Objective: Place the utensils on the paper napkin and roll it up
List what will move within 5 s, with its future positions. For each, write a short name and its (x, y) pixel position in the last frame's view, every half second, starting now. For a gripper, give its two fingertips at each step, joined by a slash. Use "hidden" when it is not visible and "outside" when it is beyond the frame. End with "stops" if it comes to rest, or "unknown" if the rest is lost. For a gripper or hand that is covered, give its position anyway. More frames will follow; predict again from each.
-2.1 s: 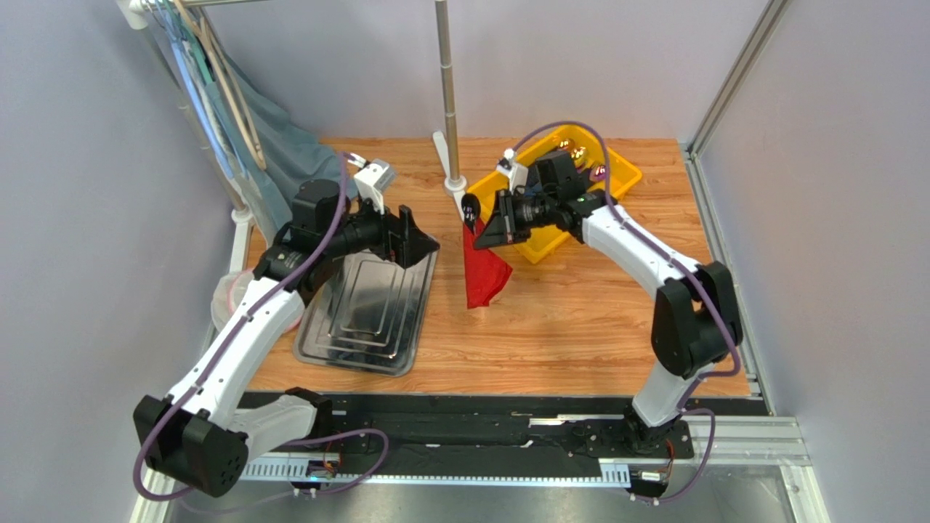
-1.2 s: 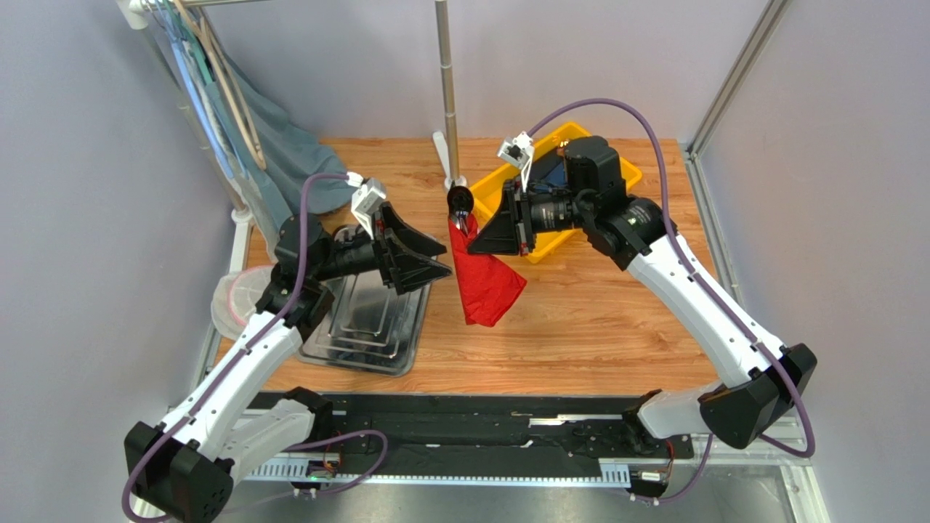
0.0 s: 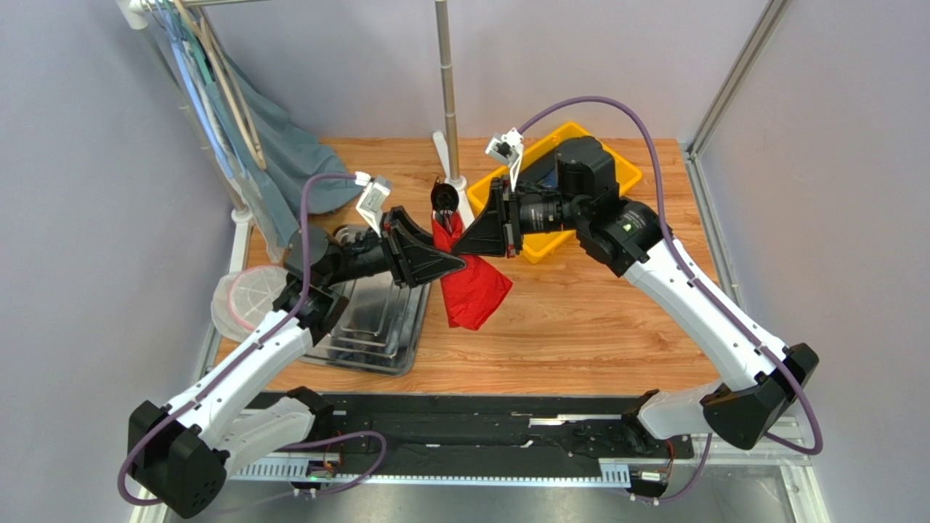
red napkin roll with black utensils: (468, 269) (465, 266) (461, 259) (455, 248) (456, 246) (452, 232) (449, 220) (450, 215) stops
robot's left gripper: (465, 253)/(466, 261) (465, 256)/(465, 256) (458, 246)/(458, 246) (453, 235)/(453, 235) (454, 236)/(454, 237) (461, 233)/(461, 233) (444, 204)/(444, 205) stops
robot's right gripper: (452, 249)/(452, 249) (451, 245)/(451, 245) (450, 242)/(458, 225) (484, 276)/(490, 262) (490, 265)/(490, 265) (474, 250)/(474, 250) (495, 264)/(511, 238) (457, 268)/(476, 245) (443, 257)/(461, 236) (449, 257)/(450, 254) (454, 268)/(461, 250)

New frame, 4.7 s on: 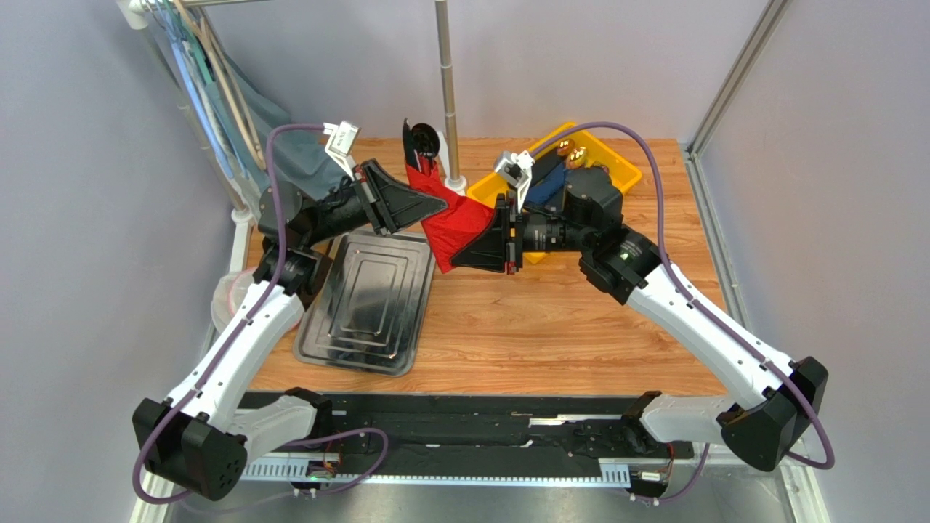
red napkin roll with black utensils: (449, 211) (450, 208) (450, 205) (451, 206) (451, 205) (453, 206) (455, 205) (460, 195) stops
robot's left gripper: (445, 199)/(445, 199) (445, 196)/(445, 197) (443, 196)/(444, 196) (454, 200)/(454, 200) (458, 202)/(458, 202) (463, 206)/(463, 206) (464, 206)/(464, 206) (452, 190)/(456, 194) (452, 192)/(457, 199) (462, 199)/(465, 204) (465, 202)/(465, 202)
robot's right gripper: (451, 260)/(451, 260) (476, 239)/(488, 226) (476, 228)/(480, 222) (454, 234)/(464, 222) (449, 238)/(459, 222) (446, 240)/(449, 231) (446, 237)/(446, 237) (452, 222)/(452, 222) stops

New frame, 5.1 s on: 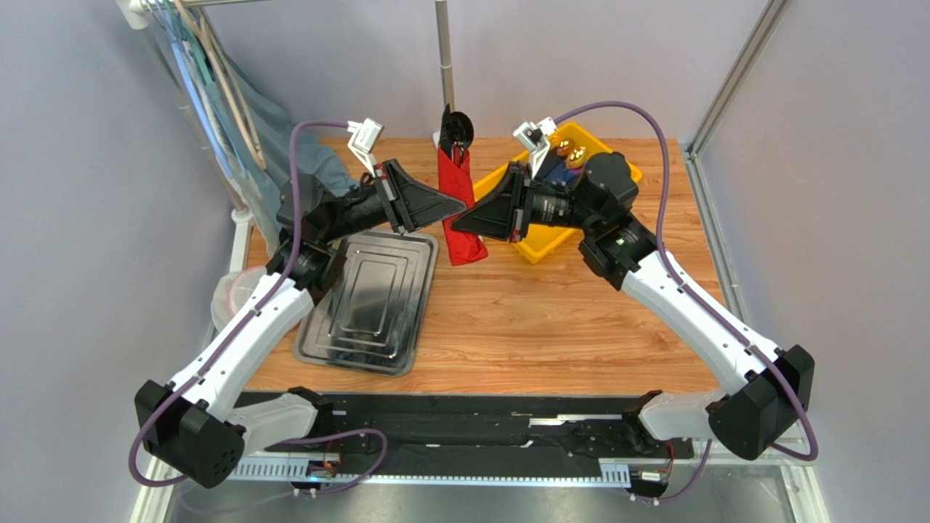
red napkin roll with black utensils: (461, 190) (458, 186) (456, 185) (450, 171) (450, 171) (450, 171) (450, 171) (453, 174) (453, 171) (462, 179) (465, 180)
robot's left gripper: (465, 202)/(465, 202) (461, 198)/(461, 198) (461, 194)/(461, 194) (456, 182)/(456, 182) (456, 182)/(456, 182) (456, 182)/(456, 182) (456, 182)/(456, 182) (458, 184)/(458, 184) (458, 182)/(458, 182) (470, 195)/(470, 195) (471, 192)/(471, 192)
robot's right gripper: (451, 222)/(451, 222) (451, 230)/(453, 223) (456, 246)/(458, 240) (466, 267)/(470, 257) (489, 241)/(491, 235) (479, 228)/(481, 227) (474, 231)/(475, 230) (467, 240)/(467, 240) (476, 250)/(481, 242) (467, 224)/(474, 210) (455, 230)/(455, 228)

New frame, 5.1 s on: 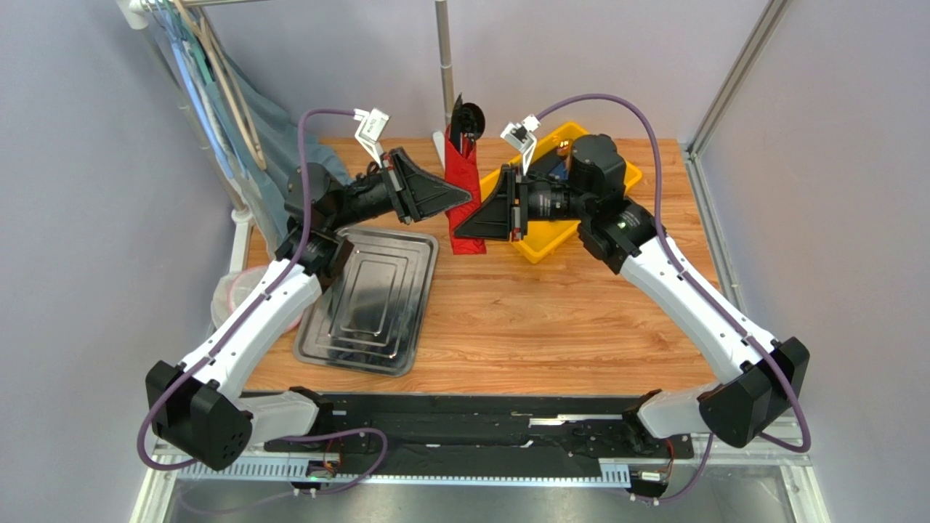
red napkin roll with black utensils: (465, 179) (465, 179) (469, 184) (469, 186) (471, 185) (491, 174) (539, 148) (539, 145) (538, 152) (542, 161) (545, 172)
robot's left gripper: (471, 192)/(471, 192) (471, 192)/(471, 192) (475, 198)/(475, 198) (477, 201)/(477, 201) (476, 200)/(476, 200) (454, 184)/(463, 190) (444, 200)/(455, 208) (434, 212)/(448, 217) (431, 219)/(447, 221) stops
robot's right gripper: (455, 230)/(455, 229) (464, 218)/(468, 211) (464, 217)/(466, 212) (465, 220)/(465, 217) (465, 217)/(465, 217) (481, 200)/(481, 200) (530, 163)/(530, 163) (532, 155)/(532, 155) (530, 164)/(530, 164) (537, 171)/(537, 171) (538, 180)/(540, 182)

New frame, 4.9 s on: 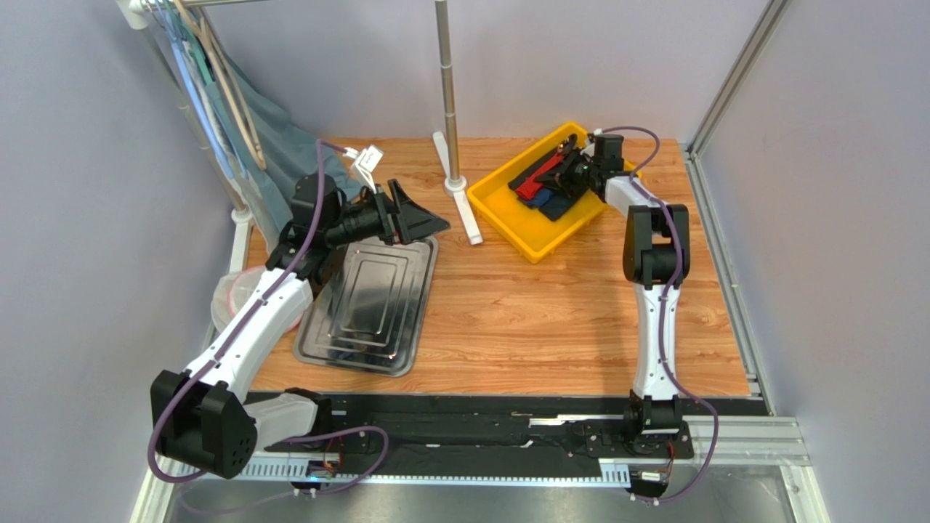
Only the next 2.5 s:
robot's left gripper: (432, 223)/(448, 223) (431, 222)/(447, 221) (431, 222)/(447, 221) (430, 223)/(447, 221) (416, 217)/(441, 220) (395, 218)/(425, 229)
robot's right gripper: (538, 180)/(539, 181) (539, 181)/(544, 187) (541, 180)/(547, 188) (545, 180)/(552, 190) (554, 150)/(566, 162) (561, 188)/(593, 194)

